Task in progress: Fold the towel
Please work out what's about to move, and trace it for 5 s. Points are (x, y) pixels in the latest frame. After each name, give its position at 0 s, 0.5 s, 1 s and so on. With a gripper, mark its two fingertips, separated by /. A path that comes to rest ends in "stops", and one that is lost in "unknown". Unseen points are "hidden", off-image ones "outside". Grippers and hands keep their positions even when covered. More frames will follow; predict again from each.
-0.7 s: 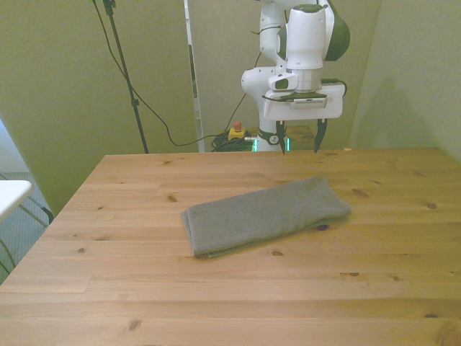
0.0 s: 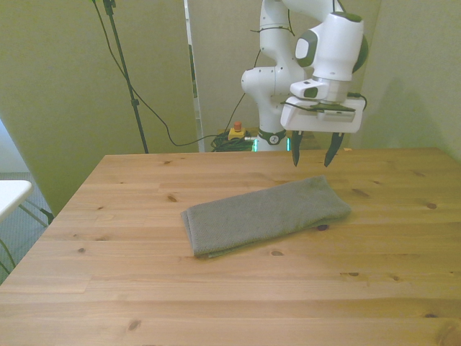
gray towel: (263, 216) (263, 216) (263, 216) (263, 216) (263, 216) (263, 216) (263, 215) (262, 213) (255, 212) (241, 215) (228, 219)
gripper: (297, 165)/(325, 166) (318, 180)/(343, 187) (326, 184)/(347, 193) (318, 185)/(339, 195) (300, 187)/(322, 199) (303, 190)/(323, 200) (310, 194)/(319, 199) (313, 192)/(314, 192) (288, 178)/(288, 178) (249, 169)/(249, 169) (215, 185)/(216, 185)

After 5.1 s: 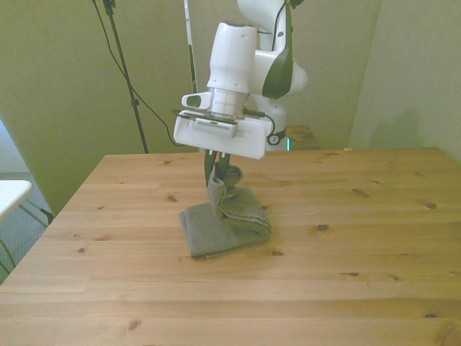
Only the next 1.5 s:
gray towel: (225, 219) (222, 222) (218, 224) (216, 224)
gripper: (211, 191)/(211, 192) (199, 201)/(199, 201) (192, 200)/(200, 201) (185, 190)/(208, 193)

